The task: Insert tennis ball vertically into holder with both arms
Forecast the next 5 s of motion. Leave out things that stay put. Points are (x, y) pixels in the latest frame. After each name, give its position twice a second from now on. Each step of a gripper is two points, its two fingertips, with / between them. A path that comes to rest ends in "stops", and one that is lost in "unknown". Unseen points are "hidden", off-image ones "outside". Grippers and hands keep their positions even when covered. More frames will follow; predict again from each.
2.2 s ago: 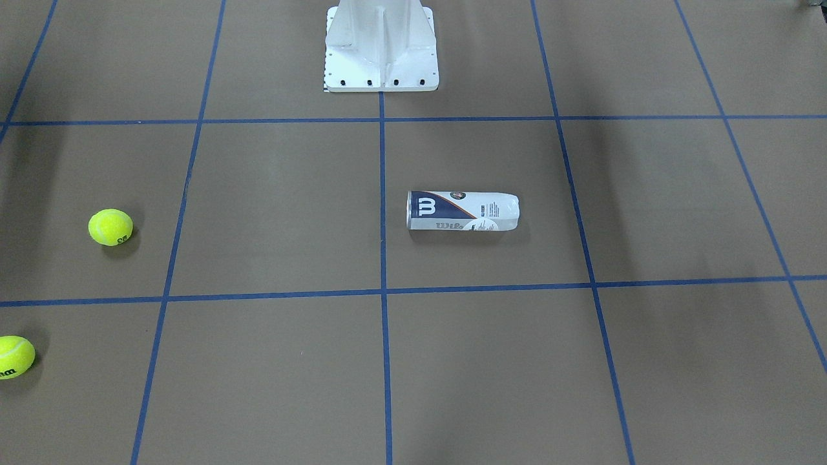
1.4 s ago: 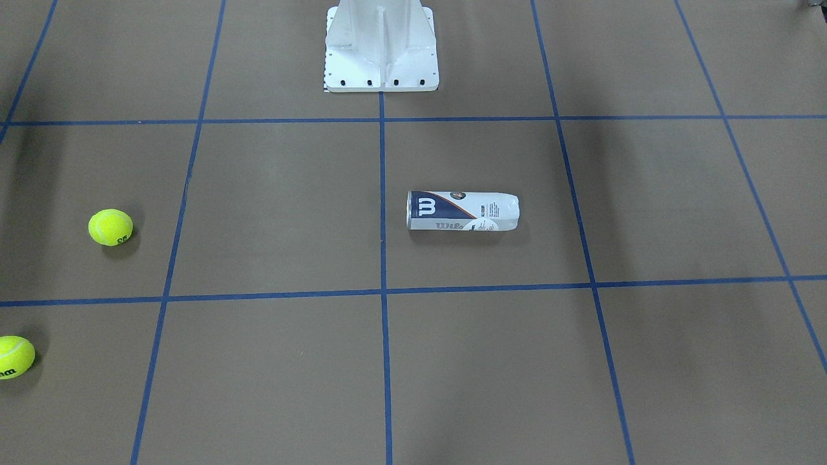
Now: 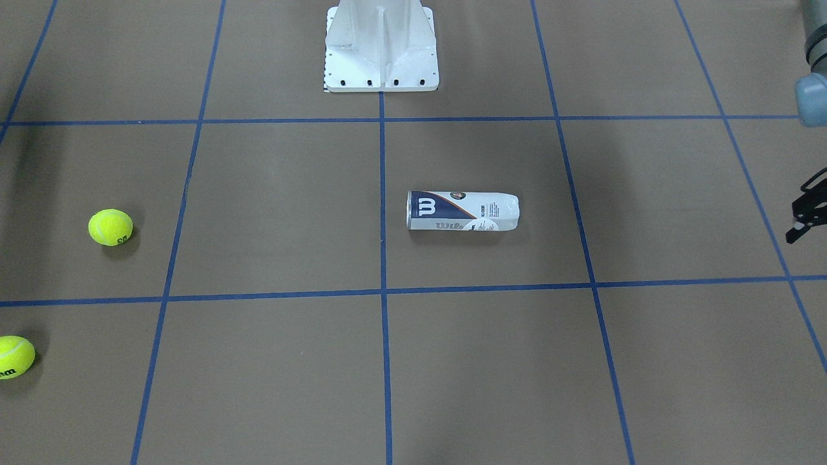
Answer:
robot's left gripper: outside/(790, 241) (696, 292)/(648, 250) (547, 286)/(513, 240) (470, 243)/(450, 200) (437, 218)/(431, 178) (428, 219)/(426, 182) (420, 222)/(420, 187) (417, 226)/(416, 191) stops

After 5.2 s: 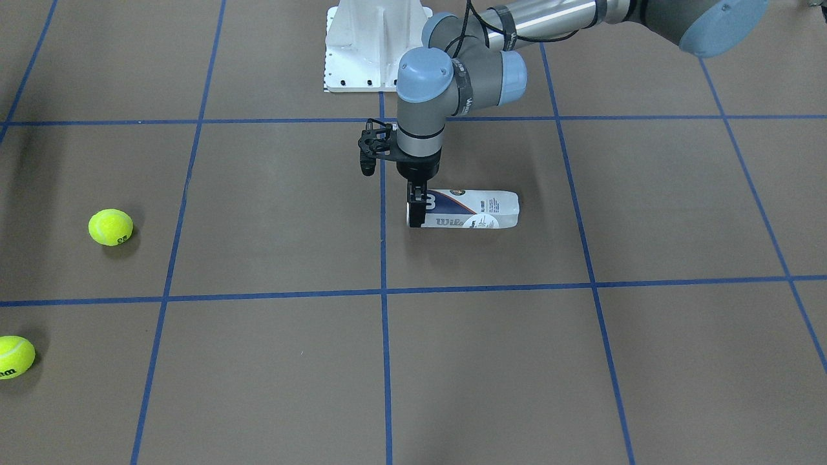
white and blue tennis ball can: (463, 209) (463, 211) (464, 212) (463, 215) (462, 218) (444, 212) (413, 198) (392, 199) (373, 202) (354, 205) (368, 222)
robot's left gripper: (415, 227)/(415, 193) (414, 228)/(413, 195) (411, 234)/(411, 200) (415, 240)/(416, 207) (416, 241)/(416, 210) (400, 237)/(402, 209) (362, 213)/(362, 184) (309, 168)/(306, 135) (285, 142)/(281, 105) (324, 187)/(314, 151) (363, 232)/(350, 197)

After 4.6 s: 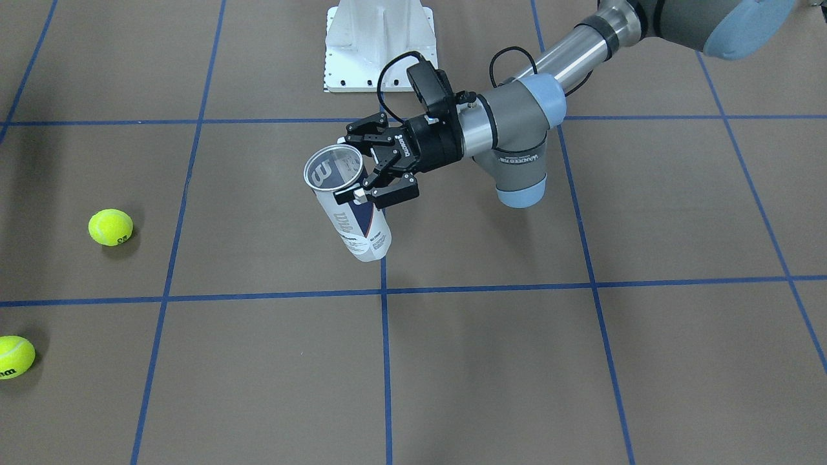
white and blue tennis ball can: (350, 205) (372, 226) (374, 220) (372, 210) (374, 212) (376, 215) stops
robot's left gripper: (334, 198)/(323, 162) (364, 231)/(350, 196) (363, 213)/(349, 176) (368, 209)/(355, 173) (371, 212)/(357, 176) (375, 218)/(359, 179) (377, 221)/(360, 181) (378, 226)/(361, 186) stops
robot's right gripper: outside outside outside outside outside outside outside outside outside outside (50, 233)/outside

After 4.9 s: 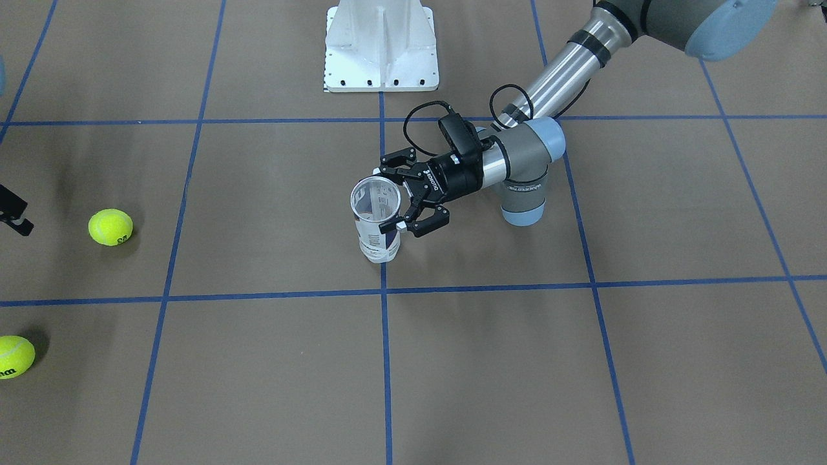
yellow tennis ball: (111, 227) (111, 227) (111, 227) (111, 227) (112, 227) (133, 226) (170, 223) (215, 216) (274, 200) (333, 184) (353, 180)
robot's right gripper: (25, 230)/outside (101, 238)/(53, 235) (129, 235)/(82, 232) (131, 229)/(84, 226) (135, 228)/(89, 225) (141, 229)/(107, 228) (179, 238)/(145, 239) (245, 219)/(208, 216) (305, 193)/(266, 188) (362, 197)/(321, 189) (386, 200)/(345, 190)

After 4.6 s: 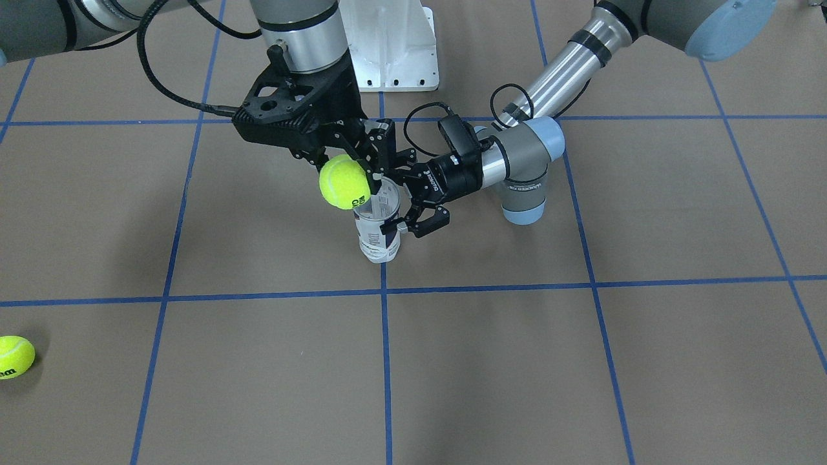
yellow tennis ball: (345, 181) (355, 180) (366, 180) (371, 193) (372, 221) (372, 234) stops
robot's left gripper: (379, 229)/(361, 190) (377, 230)/(359, 191) (376, 230)/(359, 190) (376, 230)/(358, 190) (376, 230)/(358, 190) (375, 229)/(357, 189) (372, 224)/(355, 185) stops
robot's right gripper: (372, 200)/(330, 192) (387, 199)/(347, 188) (392, 195)/(352, 185) (401, 194)/(345, 180) (401, 192)/(344, 179) (348, 209)/(288, 199) (246, 235)/(180, 230) (161, 279)/(89, 277) (87, 335)/(13, 340) (10, 373)/outside outside

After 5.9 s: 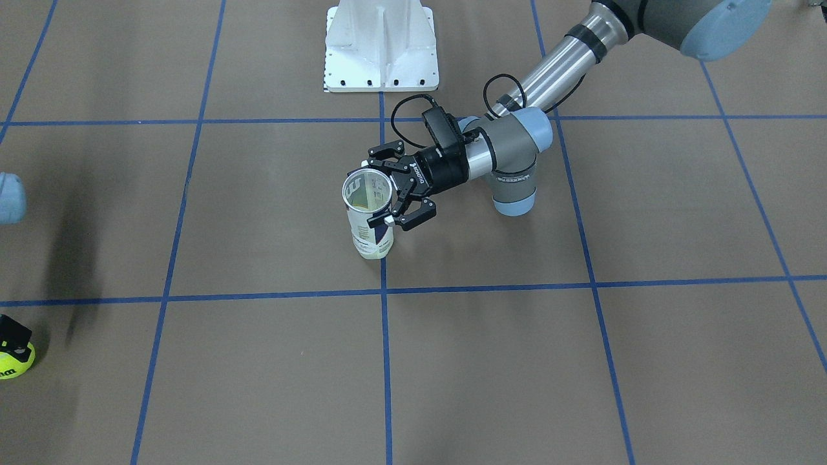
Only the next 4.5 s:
yellow tennis ball with black logo: (12, 357) (15, 359) (18, 362) (39, 351) (85, 322) (175, 242) (270, 204) (341, 184) (356, 201) (371, 217)
robot's right gripper: (23, 355)/outside (34, 348)/outside (33, 353)/outside (60, 353)/(19, 356) (111, 321)/(71, 320) (201, 250)/(162, 244) (309, 212)/(270, 202) (370, 193)/(331, 183) (383, 194)/(343, 184) (391, 191)/(336, 178)

